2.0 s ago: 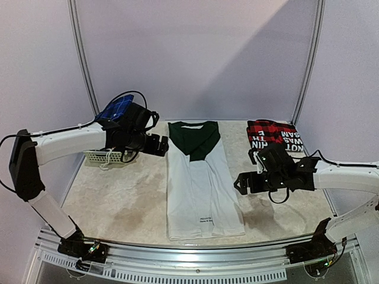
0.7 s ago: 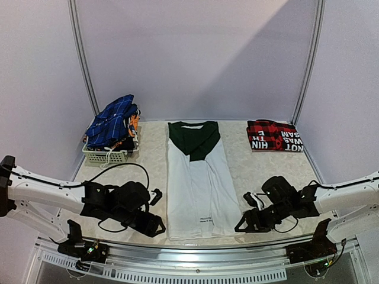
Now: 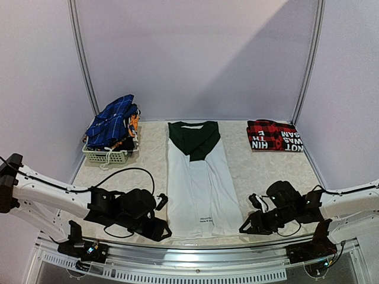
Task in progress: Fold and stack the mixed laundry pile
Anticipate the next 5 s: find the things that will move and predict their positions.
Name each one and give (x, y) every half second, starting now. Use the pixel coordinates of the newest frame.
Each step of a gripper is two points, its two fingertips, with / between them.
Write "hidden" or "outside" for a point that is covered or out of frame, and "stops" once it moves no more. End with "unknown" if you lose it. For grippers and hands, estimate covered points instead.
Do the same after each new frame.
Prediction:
white and green Charlie Brown shirt: (200, 183) (200, 183) (200, 183) (200, 183) (200, 177) (200, 170) (200, 166) (199, 162) (199, 158) stops
robot's left gripper: (160, 231)/(171, 235) (166, 234)/(175, 236) (173, 237)/(173, 237) (174, 231)/(174, 231) (174, 217)/(174, 217) (173, 201)/(173, 201) (172, 186)/(172, 186) (172, 169)/(172, 169) (170, 154)/(170, 154) stops
robot's right gripper: (240, 231)/(248, 232) (238, 229)/(242, 230) (241, 231)/(241, 231) (242, 226)/(243, 226) (240, 209)/(240, 209) (239, 195)/(240, 194) (237, 180)/(238, 180) (236, 159)/(237, 158) (232, 146)/(233, 146) (229, 145)/(230, 145) (225, 146)/(226, 146)

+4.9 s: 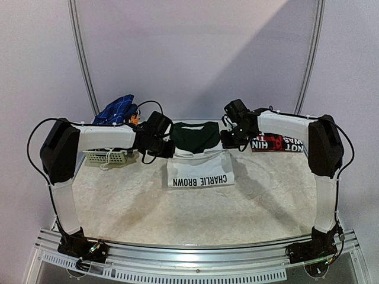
robot's left gripper: (171, 152)/(171, 152) (171, 154)/(171, 154) (163, 147)/(171, 148) (171, 144)/(178, 144) (189, 167)/(194, 168) (187, 160)/(191, 161) (180, 147)/(184, 147) (176, 146)/(182, 146) (188, 170)/(193, 171) (183, 182)/(188, 183) (181, 183)/(185, 184)
robot's right gripper: (225, 146)/(226, 146) (224, 149)/(225, 149) (216, 135)/(227, 135) (218, 148)/(226, 148) (212, 161)/(216, 160) (208, 155)/(212, 155) (206, 142)/(210, 141) (211, 146)/(218, 146) (205, 170)/(209, 169) (209, 180)/(213, 180) (212, 181)/(217, 180)

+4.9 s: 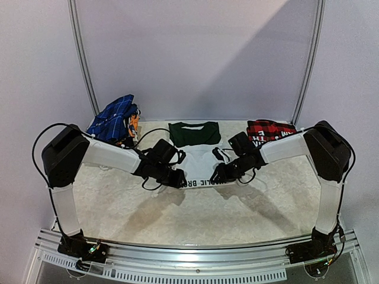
white and green Charlie Brown shirt: (198, 157) (198, 157) (198, 157) (198, 157) (198, 157) (198, 157) (198, 157) (199, 157) (201, 161) (203, 169) (207, 174)
robot's left gripper: (181, 183)/(186, 184) (177, 181)/(182, 182) (173, 185)/(177, 186) (168, 184)/(174, 185) (162, 182)/(170, 184) (164, 184)/(171, 185) (166, 187)/(172, 188) (172, 187)/(172, 187) (173, 191)/(173, 191) (178, 196)/(178, 196) (179, 202)/(179, 202)
robot's right gripper: (212, 181)/(216, 180) (216, 177)/(222, 177) (224, 181)/(229, 181) (227, 180)/(234, 180) (232, 180)/(240, 181) (232, 181)/(235, 182) (233, 182)/(233, 182) (233, 182)/(233, 182) (237, 187)/(237, 187) (240, 189)/(240, 189) (251, 186)/(252, 186)

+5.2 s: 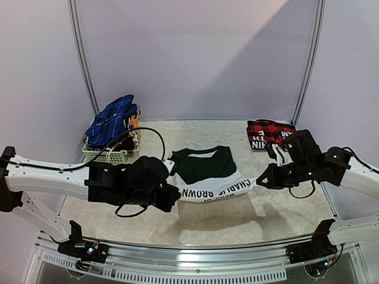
white and green Charlie Brown shirt: (209, 176) (213, 171) (214, 165) (212, 161) (212, 164) (211, 165) stops
robot's left gripper: (180, 196)/(180, 196) (179, 177)/(179, 177) (177, 156)/(177, 156) (176, 150)/(176, 150) (176, 153)/(176, 153) (176, 155)/(176, 155) (170, 149)/(180, 150) (172, 135)/(180, 136) (195, 159)/(197, 160) (193, 175)/(194, 175) (191, 184)/(192, 184)
robot's right gripper: (257, 182)/(258, 182) (258, 159)/(259, 159) (253, 138)/(254, 138) (245, 134)/(246, 134) (239, 137)/(240, 137) (236, 141)/(236, 141) (229, 136)/(239, 137) (233, 129)/(243, 131) (221, 156)/(226, 157) (223, 166)/(228, 167) (224, 171)/(229, 172)

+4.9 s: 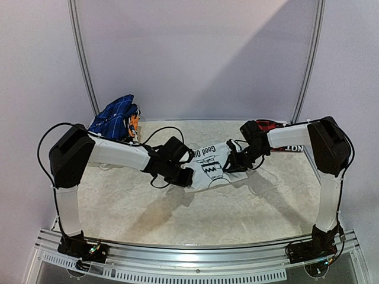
white and green Charlie Brown shirt: (211, 167) (211, 167) (211, 167) (210, 168) (210, 168) (210, 168) (208, 170) (205, 171) stops
robot's left gripper: (191, 183)/(191, 183) (189, 182)/(190, 182) (192, 175)/(194, 175) (188, 186)/(189, 187) (188, 182)/(189, 182) (190, 157)/(191, 157) (184, 162)/(185, 162) (179, 162)/(180, 163) (171, 154)/(173, 154) (163, 133)/(183, 146) (206, 161)/(213, 185)
robot's right gripper: (224, 170)/(229, 171) (224, 165)/(230, 166) (222, 144)/(227, 146) (221, 149)/(226, 151) (222, 142)/(227, 144) (229, 148)/(234, 151) (232, 164)/(236, 166) (230, 170)/(235, 172) (224, 175)/(234, 178) (232, 159)/(250, 163) (250, 165)/(269, 171)

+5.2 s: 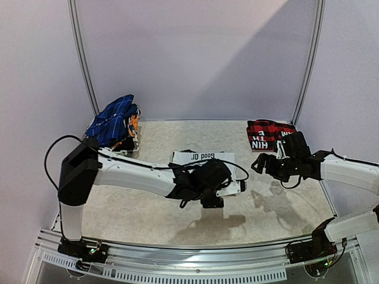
white and green Charlie Brown shirt: (203, 173) (203, 173) (203, 173) (203, 173) (203, 173) (203, 173) (203, 173) (203, 174) (208, 172) (218, 168) (237, 147)
robot's left gripper: (219, 176)/(221, 198) (228, 180)/(228, 197) (230, 185)/(230, 196) (231, 191)/(231, 191) (228, 182)/(228, 182) (227, 182)/(227, 182) (226, 179)/(226, 179) (226, 180)/(226, 180) (220, 174)/(229, 197) (189, 177)/(203, 198) (174, 183)/(190, 201)
robot's right gripper: (252, 166)/(271, 173) (256, 166)/(274, 174) (260, 168)/(278, 177) (256, 170)/(272, 179) (240, 167)/(252, 179) (227, 166)/(237, 179) (222, 161)/(229, 175) (224, 166)/(227, 173) (227, 168)/(228, 170) (236, 157)/(238, 158) (247, 129)/(249, 130)

